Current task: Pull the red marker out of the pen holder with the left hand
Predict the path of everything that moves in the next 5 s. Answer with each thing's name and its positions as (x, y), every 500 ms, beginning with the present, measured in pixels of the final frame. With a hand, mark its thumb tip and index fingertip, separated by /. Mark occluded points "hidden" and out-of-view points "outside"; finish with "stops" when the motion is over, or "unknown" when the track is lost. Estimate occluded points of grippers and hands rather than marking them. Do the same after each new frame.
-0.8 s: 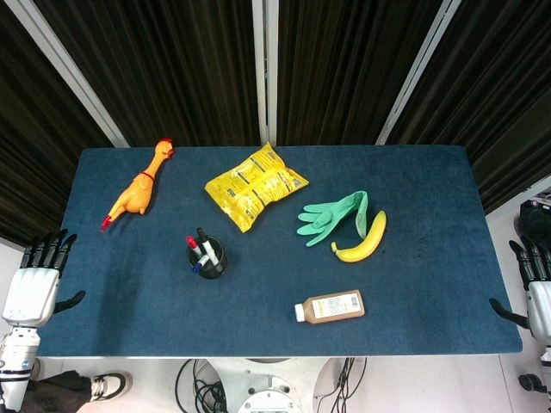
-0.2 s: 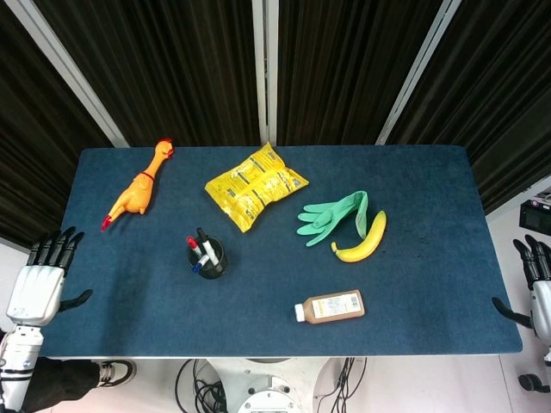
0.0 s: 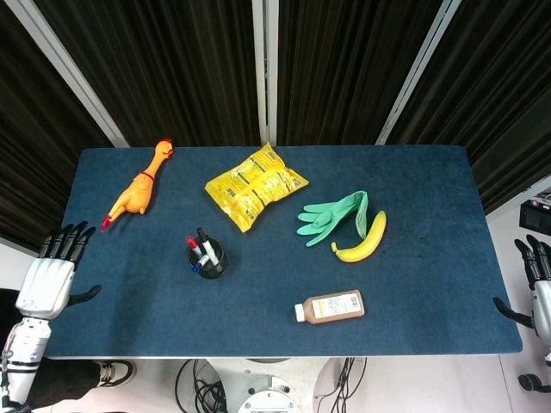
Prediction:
red-capped marker: (199, 252) (199, 252) (199, 252) (199, 252) (199, 252) (199, 252) (199, 250) (198, 247) (185, 241) (159, 236) (148, 245)
left robot hand: (101, 286)/(96, 227) (155, 271)/(167, 212) (189, 253)/(199, 220) (190, 251)/(196, 227) (192, 250)/(197, 231) (193, 251)/(199, 234) (194, 251)/(196, 237) (196, 251)/(191, 240) (187, 250)/(179, 241) (163, 243)/(157, 238) (154, 244)/(149, 240)
right robot hand: (494, 298)/(516, 239) (501, 298)/(525, 240) (510, 293)/(534, 238) (507, 294)/(528, 239) (506, 294)/(527, 239) (507, 293)/(529, 238) (508, 293)/(529, 238) (507, 293)/(529, 238) (506, 293)/(528, 238) (505, 293)/(526, 239) (503, 293)/(523, 239)

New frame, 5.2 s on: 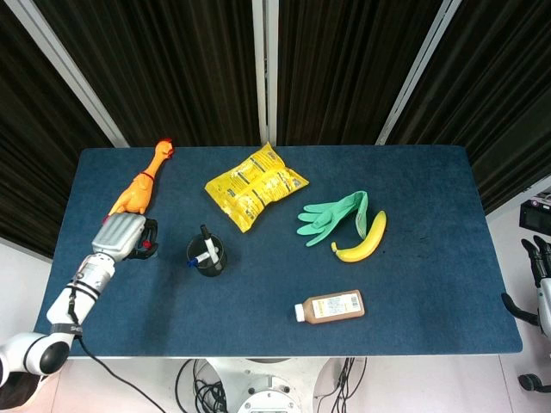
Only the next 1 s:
red-capped marker: (151, 250) (194, 236) (194, 236)
left robot hand: (157, 245)/(152, 242) (176, 242)/(182, 187) (138, 251)/(137, 196)

